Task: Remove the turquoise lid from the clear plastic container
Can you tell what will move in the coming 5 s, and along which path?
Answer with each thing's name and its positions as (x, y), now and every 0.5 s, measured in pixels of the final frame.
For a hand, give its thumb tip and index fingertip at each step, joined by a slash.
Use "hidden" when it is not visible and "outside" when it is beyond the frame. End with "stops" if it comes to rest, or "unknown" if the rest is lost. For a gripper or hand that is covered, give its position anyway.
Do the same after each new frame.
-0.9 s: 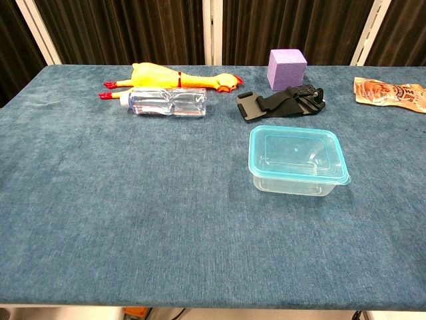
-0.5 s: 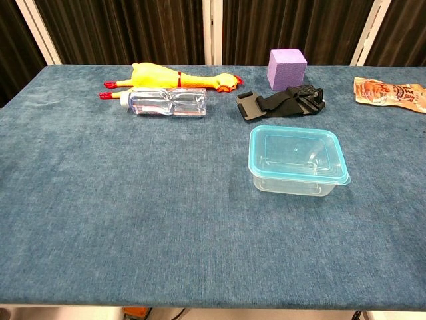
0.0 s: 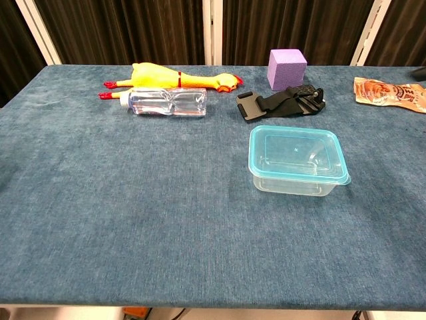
turquoise lid: (298, 154) (288, 153) (241, 146) (213, 143) (213, 143) (213, 143) (214, 143) (216, 141) stops
clear plastic container: (296, 162) (287, 161) (240, 154) (212, 151) (212, 151) (212, 151) (213, 151) (215, 149) stops
left robot hand: outside outside outside (19, 147)/(66, 60) (113, 157)/(164, 88) (179, 168)/(228, 112) (182, 170)/(226, 116) (189, 170)/(226, 118) stops
right robot hand: (425, 143)/(409, 74) (340, 167)/(300, 95) (311, 160)/(271, 87) (329, 139)/(292, 57) (383, 123)/(353, 25) (409, 122)/(383, 18) (376, 148)/(342, 51) (315, 168)/(284, 73) (264, 175)/(233, 83) (248, 177)/(215, 89) (244, 174)/(212, 85)

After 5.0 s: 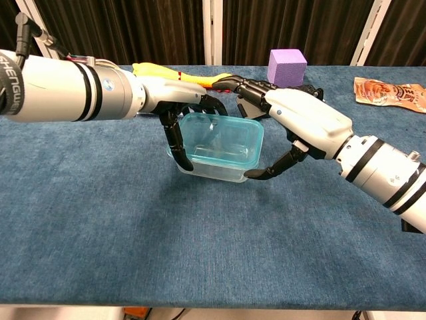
turquoise lid: (216, 140) (218, 138) (219, 135) (218, 132) (218, 124) (216, 120) (238, 109) (318, 83) (366, 102) (353, 138) (341, 149)
clear plastic container: (216, 148) (216, 146) (217, 146) (217, 146) (216, 145) (220, 151) (220, 160) stops
left robot hand: (191, 169)/(226, 117) (193, 169)/(226, 117) (194, 170)/(226, 116) (194, 169)/(224, 116) (193, 170)/(226, 113) (184, 166)/(221, 105) (159, 152)/(194, 89) (99, 124)/(124, 55) (30, 112)/(46, 38) outside outside
right robot hand: (244, 174)/(212, 85) (245, 166)/(214, 77) (246, 160)/(218, 70) (246, 153)/(231, 64) (250, 126)/(242, 59) (256, 107)/(245, 54) (271, 78)/(258, 26) (333, 49)/(308, 4) (363, 61)/(337, 33) (350, 99)/(322, 55) outside

